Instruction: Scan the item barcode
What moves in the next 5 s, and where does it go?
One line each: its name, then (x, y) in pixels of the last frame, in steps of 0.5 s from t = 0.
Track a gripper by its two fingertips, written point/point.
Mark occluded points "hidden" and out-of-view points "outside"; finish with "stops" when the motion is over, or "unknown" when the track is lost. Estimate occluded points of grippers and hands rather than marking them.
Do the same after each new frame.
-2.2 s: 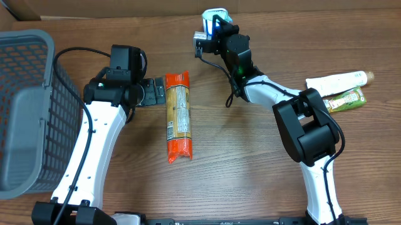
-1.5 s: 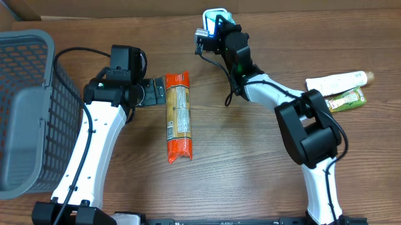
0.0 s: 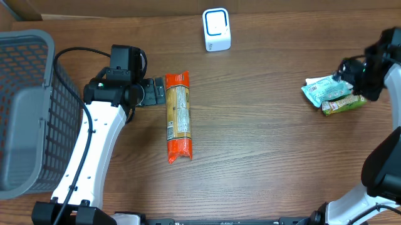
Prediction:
spaghetti pack with orange ends: (179, 116) (179, 116) (179, 116) (178, 117) (184, 115) (197, 111) (200, 109) (190, 111) (196, 101) (213, 81) (231, 61)
right gripper: (336, 80)/(334, 76) (244, 84)/(238, 80) (194, 97)/(186, 94) (181, 109)/(175, 107) (188, 108)/(182, 107) (203, 103)/(197, 102) (204, 102)/(198, 101) (194, 104)/(187, 103) (201, 97)/(195, 95) (217, 79)/(212, 76) (232, 61)/(228, 56)

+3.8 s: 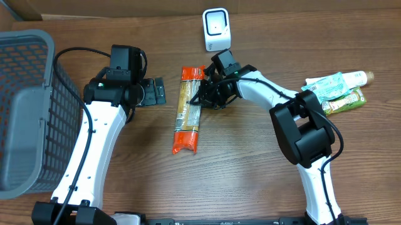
spaghetti pack with orange ends: (189, 109) (206, 89) (224, 69) (240, 61) (249, 75) (250, 92) (252, 100) (253, 103) (252, 91) (252, 56) (244, 22)
right gripper: (195, 104)/(189, 103) (211, 86)/(205, 83) (226, 68)/(221, 64) (243, 60)/(238, 55) (254, 72)/(249, 68) (255, 88)/(249, 84) (258, 94)/(250, 91) (256, 95)/(249, 91) (255, 82)/(249, 78) (254, 49)/(249, 42) (241, 21)/(236, 13)

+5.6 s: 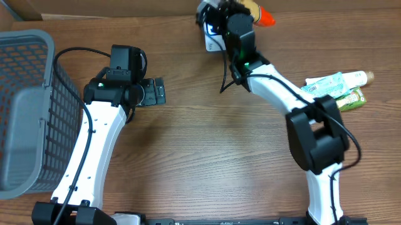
spaghetti pack with orange ends: (237, 6) (203, 11) (203, 12) (213, 23) (258, 40) (302, 57) (333, 107) (343, 133) stops
right gripper: (230, 9)/(227, 1) (200, 15)/(197, 8) (199, 17)/(197, 10) (208, 26)/(205, 20) (254, 41)/(250, 34) (300, 55)/(294, 48) (343, 95)/(338, 85) (347, 97)/(344, 73) (328, 110)/(329, 84) (344, 128)/(362, 104) (326, 111)/(369, 111)

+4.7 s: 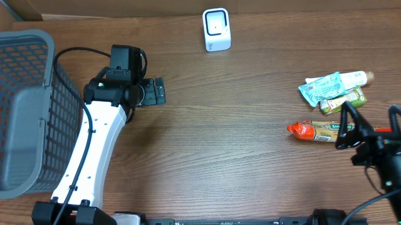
left gripper: (160, 80)/(162, 102) (160, 80)/(162, 102) (160, 80)/(162, 102) (160, 80)/(162, 102) (143, 92)/(157, 107) (122, 107)/(151, 114) (105, 122)/(147, 121) (108, 131)/(149, 130) stops
right gripper: (345, 103)/(395, 105) (314, 117)/(352, 115) (302, 124)/(337, 123) stops

